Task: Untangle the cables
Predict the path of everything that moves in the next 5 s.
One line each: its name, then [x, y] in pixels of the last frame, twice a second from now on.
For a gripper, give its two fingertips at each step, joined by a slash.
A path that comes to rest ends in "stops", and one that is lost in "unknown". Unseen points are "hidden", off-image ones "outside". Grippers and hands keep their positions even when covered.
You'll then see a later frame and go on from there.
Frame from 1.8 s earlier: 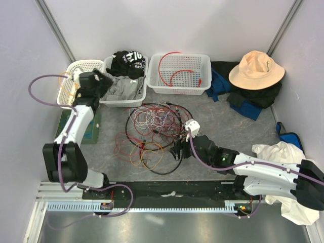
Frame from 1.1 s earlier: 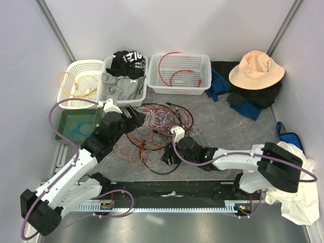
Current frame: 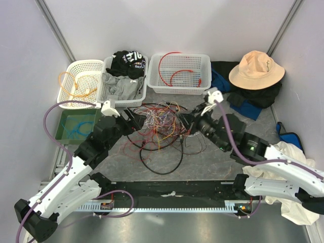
thin yellow wire: [164, 123] [174, 124] [175, 124] [176, 125] [173, 121] [170, 67] [146, 83] [100, 83] [82, 86] [85, 95] [83, 91]
thin red wire: [142, 143] [153, 145] [153, 145] [153, 145] [153, 145] [150, 148] stops
robot's left gripper: [132, 121]/[145, 116] [140, 110]/[150, 114] [165, 119]/[175, 132] [159, 106]/[174, 114] [167, 101]/[167, 101] [148, 39]/[148, 39] [131, 59]/[131, 59] [88, 68]/[88, 68] [51, 69]/[51, 69] [63, 91]/[63, 91] [58, 95]/[58, 95]
robot's right gripper: [177, 113]/[177, 113] [185, 111]/[185, 111] [184, 111]/[184, 111] [186, 112]/[186, 112] [186, 116]/[196, 111] [187, 125]/[203, 119] [185, 130]/[200, 124] [185, 134]/[199, 128] [178, 140]/[192, 133] [177, 145]/[189, 138] [173, 146]/[185, 139]

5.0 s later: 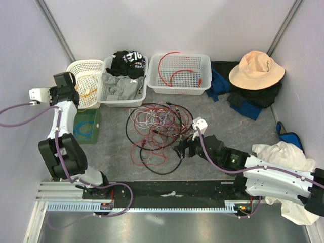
thin red wire: [150, 148] [150, 148] [150, 148] [150, 148] [150, 148] [150, 148] [155, 138] [173, 118] [190, 102] [183, 107] [180, 111]
robot's left gripper: [58, 95]/[58, 95] [71, 92]/[71, 92] [76, 98]/[75, 83] [88, 100]/[88, 86] [123, 123]/[130, 112] [121, 131]/[128, 121] [120, 131]/[126, 121] [124, 134]/[131, 124] [130, 131]/[139, 123] [154, 117]/[164, 123] [175, 117]/[185, 129]
robot's right gripper: [173, 146]/[185, 139] [169, 149]/[181, 142] [166, 148]/[178, 141] [168, 144]/[180, 138] [164, 153]/[174, 147] [156, 157]/[162, 152] [165, 130]/[165, 130] [201, 90]/[201, 90] [225, 68]/[225, 68] [203, 78]/[203, 78] [202, 85]/[202, 85]

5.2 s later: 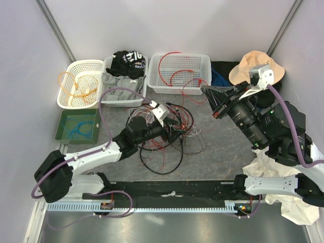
thin red wire: [180, 112] [174, 112] [157, 112] [165, 111] [165, 110] [174, 122] [184, 90] [189, 36] [185, 29] [181, 33] [178, 73]
robot's left gripper: [178, 122]/[185, 131] [176, 109]/[176, 109] [170, 70]/[170, 70] [178, 79]/[178, 79] [179, 82]/[179, 82] [172, 87]/[172, 87] [138, 96]/[158, 98] [124, 122]/[142, 119] [127, 136]/[143, 133] [128, 144]/[144, 141] [129, 144]/[145, 140]
robot's right gripper: [203, 86]/[203, 86] [202, 100]/[210, 97] [184, 124]/[198, 116] [163, 126]/[178, 113] [147, 123]/[158, 115] [154, 112]/[154, 112] [190, 92]/[190, 92] [197, 36]/[197, 36] [196, 9]/[196, 9] [189, 32]/[189, 32] [177, 51]/[192, 54]

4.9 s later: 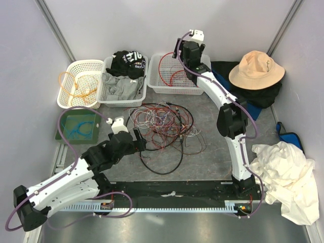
thin pink wire: [161, 135] [161, 135] [161, 135] [161, 135] [161, 135] [161, 135] [166, 128] [170, 125] [170, 126] stops
short black cable: [161, 158] [161, 158] [161, 158] [161, 158] [161, 158] [162, 158] [164, 158] [173, 157] stops
thin brown wire: [188, 142] [188, 142] [188, 142] [188, 142] [188, 142] [188, 142] [188, 138] [189, 135] [189, 133] [193, 132] [193, 134]
robot's left gripper: [129, 144]/[145, 141] [130, 144]/[146, 139] [123, 129]/[138, 124] [122, 134]/[137, 129] [126, 137]/[141, 133] [127, 137]/[143, 133] [130, 135]/[145, 131] [145, 129]/[157, 128] [146, 135]/[159, 133] [140, 129]/[155, 126] [158, 128]/[172, 128]
robot's right gripper: [178, 50]/[192, 53] [169, 79]/[185, 80] [173, 119]/[185, 117] [179, 109]/[188, 109] [163, 124]/[174, 122] [170, 125]/[170, 125] [179, 105]/[179, 105] [188, 105]/[188, 105] [196, 111]/[196, 111] [212, 118]/[212, 118] [208, 119]/[208, 119]

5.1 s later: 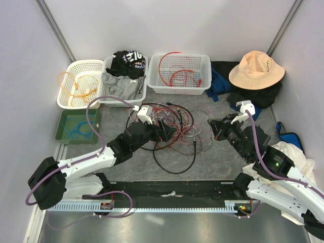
thin pink wire: [171, 128] [170, 128] [166, 126] [159, 119] [158, 114] [160, 115] [162, 116] [170, 90] [180, 55] [186, 43] [187, 35]
thin brown wire: [193, 134] [194, 138] [192, 140] [187, 144] [184, 145] stops
robot's left gripper: [162, 127]/[175, 129] [171, 138]/[176, 139] [162, 121]/[162, 121] [148, 103]/[148, 103] [152, 93]/[152, 93] [158, 97]/[158, 97] [161, 102]/[161, 102] [127, 99]/[145, 101] [117, 118]/[134, 118] [116, 124]/[133, 123] [116, 124]/[133, 123]
robot's right gripper: [208, 119]/[208, 119] [206, 120]/[206, 120] [207, 119]/[207, 119] [192, 124]/[205, 121] [176, 116]/[186, 108] [160, 113]/[168, 105] [156, 106]/[156, 105] [173, 75]/[173, 75] [177, 43]/[177, 43] [184, 25]/[184, 25] [183, 24]/[183, 24]

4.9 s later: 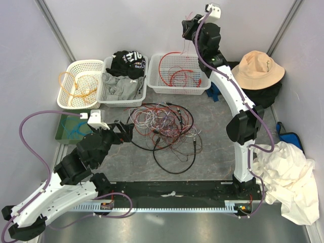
thin pink wire: [187, 36] [188, 28] [188, 27] [181, 53] [178, 75] stops
robot's left gripper: [116, 124]/[133, 123] [116, 124]/[133, 123] [117, 124]/[134, 123] [118, 124]/[135, 123] [122, 126]/[139, 125] [130, 131]/[144, 130] [131, 135]/[145, 134] [132, 136]/[146, 135] [132, 136]/[146, 135] [135, 130]/[148, 129] [147, 127]/[159, 129]
robot's right gripper: [185, 22]/[185, 22] [186, 10]/[186, 10] [189, 2]/[189, 2] [176, 40]/[183, 41] [175, 67]/[189, 68] [175, 115]/[181, 114] [174, 116]/[182, 115] [172, 115]/[175, 115] [175, 118]/[175, 118] [180, 103]/[180, 103] [185, 79]/[185, 79]

